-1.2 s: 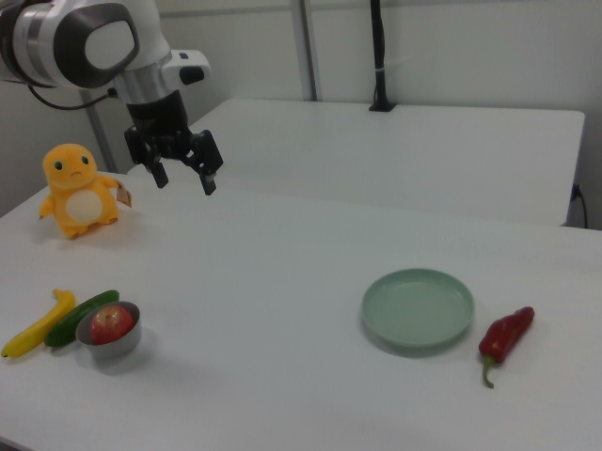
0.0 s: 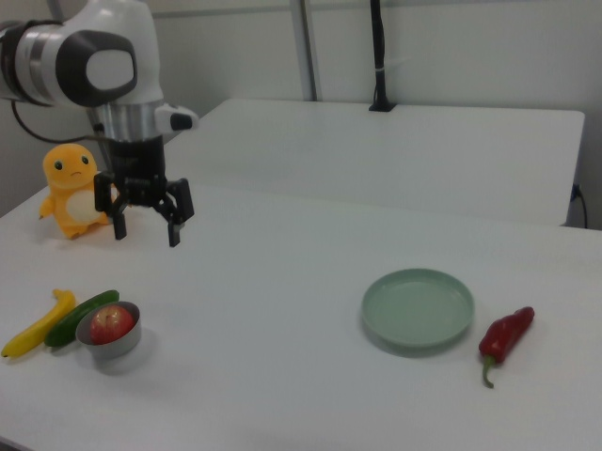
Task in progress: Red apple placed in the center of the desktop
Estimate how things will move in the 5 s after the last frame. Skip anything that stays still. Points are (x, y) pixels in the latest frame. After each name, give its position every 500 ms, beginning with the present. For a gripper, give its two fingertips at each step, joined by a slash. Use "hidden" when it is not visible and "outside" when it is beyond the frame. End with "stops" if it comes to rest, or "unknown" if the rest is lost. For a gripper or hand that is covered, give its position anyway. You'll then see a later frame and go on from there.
red apple: (111, 326) (111, 326) (111, 326) (111, 326) (111, 326) (112, 327) (113, 326) (109, 317) (119, 306) (158, 291) (197, 276)
gripper: (174, 246)/(125, 240) (131, 293)/(80, 290) (132, 314)/(85, 312) (129, 321)/(85, 319) (124, 329)/(93, 327) (123, 329)/(95, 327) (123, 328)/(95, 327) (122, 321)/(94, 319) (113, 304)/(84, 303) (129, 277)/(100, 275) (187, 263)/(160, 259)

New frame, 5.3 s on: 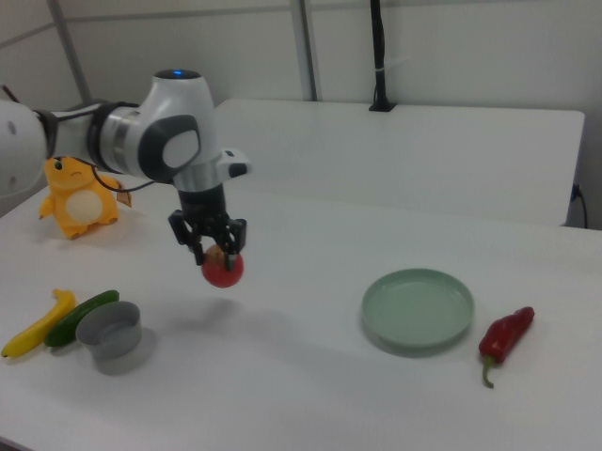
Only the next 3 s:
red apple: (222, 266) (234, 272) (246, 278) (256, 283) stops
gripper: (229, 269)/(203, 265) (257, 287)/(231, 283) (265, 286)/(231, 281) (269, 268)/(229, 262) (239, 218)/(199, 210) (206, 200)/(164, 189) (215, 197)/(174, 185)

